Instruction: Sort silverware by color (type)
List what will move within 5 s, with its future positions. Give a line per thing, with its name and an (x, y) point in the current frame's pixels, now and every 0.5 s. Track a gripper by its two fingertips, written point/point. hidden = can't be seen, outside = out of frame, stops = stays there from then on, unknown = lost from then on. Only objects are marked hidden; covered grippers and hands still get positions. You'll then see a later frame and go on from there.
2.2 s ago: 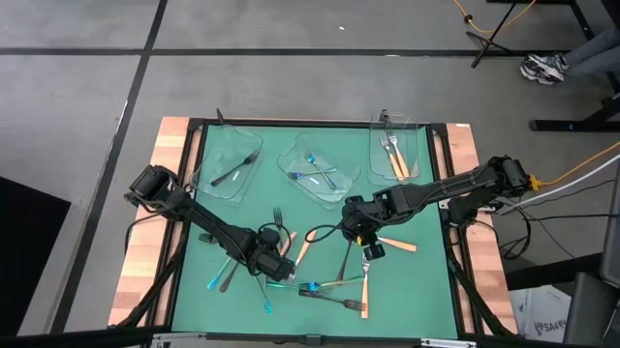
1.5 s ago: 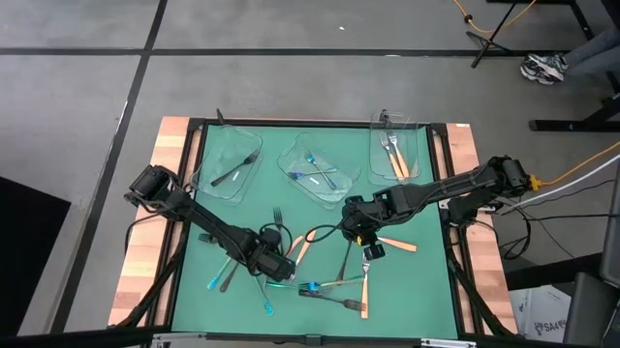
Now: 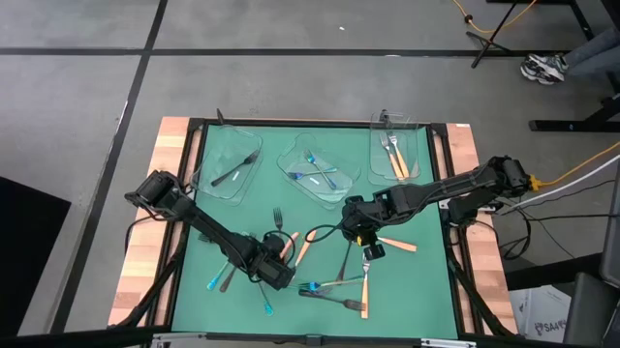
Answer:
wooden-handled fork: (280, 257) (287, 254) (298, 251) (308, 249) (314, 247) (314, 245) (314, 244) (315, 244) (325, 242) (356, 227) (396, 191)
robot's left gripper: (277, 265)/(278, 265) (283, 262)/(283, 262) (305, 256)/(305, 256) (315, 250)/(315, 251) (318, 247)/(318, 247) (319, 244)/(319, 244) (321, 242)/(321, 242) stops
robot's right gripper: (352, 241)/(349, 233) (342, 242)/(339, 234) (327, 242)/(324, 234) (331, 245)/(328, 237) (334, 245)/(332, 237) (334, 245)/(332, 237) (334, 244)/(333, 239) (333, 240)/(333, 238) (338, 239)/(338, 238) (363, 227)/(363, 225) (391, 189)/(392, 187)

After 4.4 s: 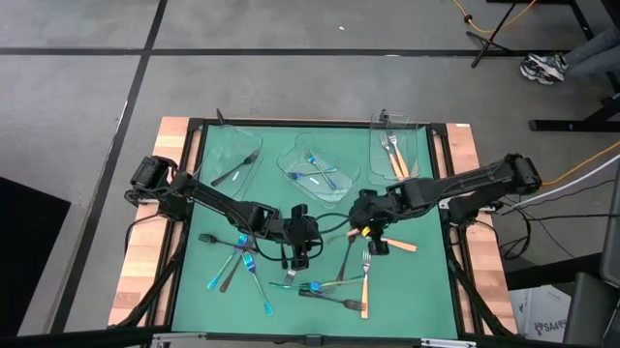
wooden-handled fork: (347, 235) (392, 197) (412, 168) (405, 164) (398, 161) (394, 159) (392, 159) (384, 159) stops
robot's left gripper: (321, 239)/(321, 244) (321, 239)/(321, 244) (321, 239)/(321, 244) (321, 239)/(321, 244) (321, 239)/(321, 244) (321, 239)/(321, 244) (321, 239)/(321, 244) (321, 239)/(321, 244) (320, 241)/(320, 246) (295, 270)/(297, 273) (272, 296)/(275, 298)
robot's right gripper: (357, 231)/(357, 230) (386, 199)/(386, 198) (408, 152)/(409, 150) (413, 135)/(415, 134) (399, 143)/(401, 142) (399, 150)/(401, 149) stops

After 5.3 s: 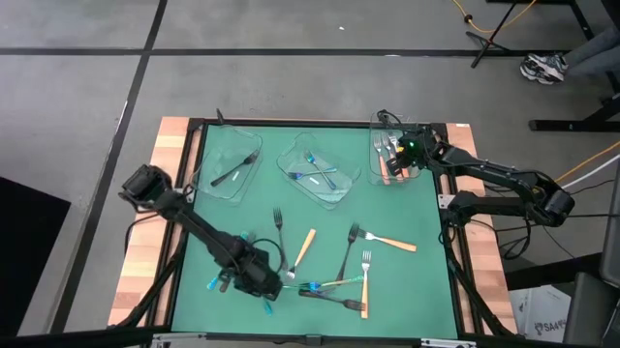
iridescent blue fork: (258, 284) (258, 284) (257, 285) (256, 287) (256, 287) (263, 277) (276, 253) (302, 217) (318, 197) (322, 194) (323, 193)
robot's left gripper: (254, 293)/(259, 295) (255, 279)/(259, 279) (254, 279)/(258, 279) (254, 278)/(258, 279) (255, 278)/(256, 278) (259, 276)/(259, 276) (279, 246)/(279, 246) (304, 209)/(305, 209) (320, 191)/(320, 191) stops
robot's right gripper: (398, 153)/(403, 150) (398, 153)/(403, 150) (398, 153)/(403, 150) (398, 153)/(403, 150) (397, 152)/(403, 148) (386, 139)/(392, 135) (370, 154)/(373, 151) (358, 176)/(359, 171) (346, 192)/(347, 185) (328, 206)/(329, 199) (321, 205)/(322, 198)

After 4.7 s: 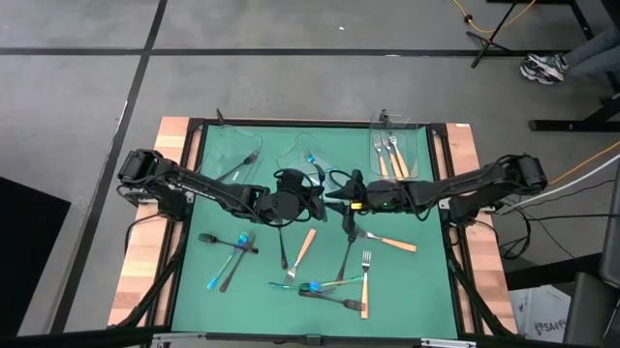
iridescent blue fork: (323, 193) (323, 193) (323, 193) (322, 196) (322, 200) (327, 192) (333, 180) (333, 158) (323, 160) (319, 167) (318, 172)
robot's left gripper: (323, 187)/(323, 188) (323, 187)/(323, 188) (323, 187)/(323, 187) (323, 187)/(323, 187) (323, 190)/(326, 192) (324, 195)/(327, 197) (320, 210)/(323, 213) (316, 222)/(319, 225) stops
robot's right gripper: (324, 203)/(326, 196) (321, 204)/(323, 197) (321, 200)/(322, 200) (321, 201)/(321, 201) (321, 201)/(321, 201) (324, 198)/(324, 198) (335, 186)/(335, 186) (337, 163)/(337, 163) (328, 164)/(328, 164) (327, 176)/(327, 176) (327, 179)/(327, 179)

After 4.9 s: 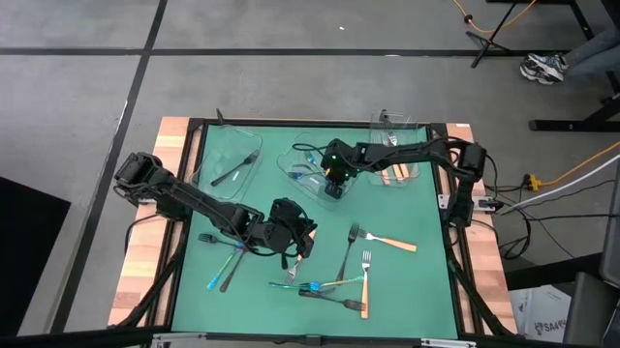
robot's left gripper: (314, 222)/(317, 225) (314, 222)/(317, 225) (314, 222)/(317, 225) (314, 225)/(317, 228) (314, 236)/(316, 239) (303, 233)/(306, 235) (288, 228)/(292, 230) (285, 231)/(289, 232) (282, 234)/(286, 236) stops
robot's right gripper: (327, 179)/(327, 179) (326, 178)/(326, 178) (326, 177)/(327, 175) (325, 177)/(326, 174) (325, 177)/(326, 174) (323, 170)/(324, 167) (323, 168)/(325, 164) (342, 185)/(343, 180) (366, 210)/(366, 204) (375, 224)/(375, 218) (382, 230)/(382, 224)

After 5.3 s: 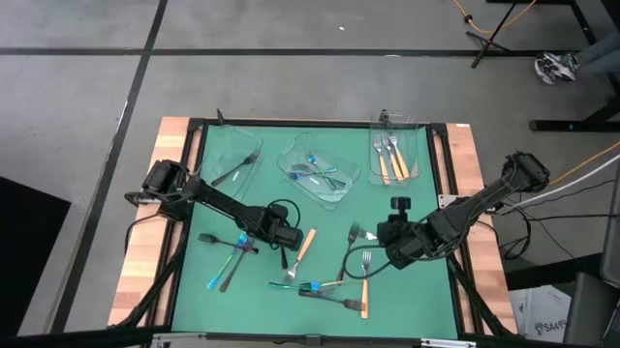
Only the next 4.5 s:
black fork: (281, 239) (278, 238) (278, 238) (280, 234) (278, 216) (263, 184) (243, 160) (232, 150) (230, 153) (230, 163)
robot's left gripper: (279, 235)/(283, 236) (280, 235)/(281, 235) (281, 234)/(281, 234) (284, 231)/(284, 231) (285, 217)/(285, 217) (270, 177)/(271, 177) (243, 157)/(243, 157) (236, 145)/(236, 145) (229, 153)/(229, 153) (235, 163)/(235, 164)
robot's right gripper: (383, 230)/(383, 224) (381, 232)/(381, 227) (380, 235)/(380, 230) (379, 236)/(379, 231) (380, 240)/(380, 235) stops

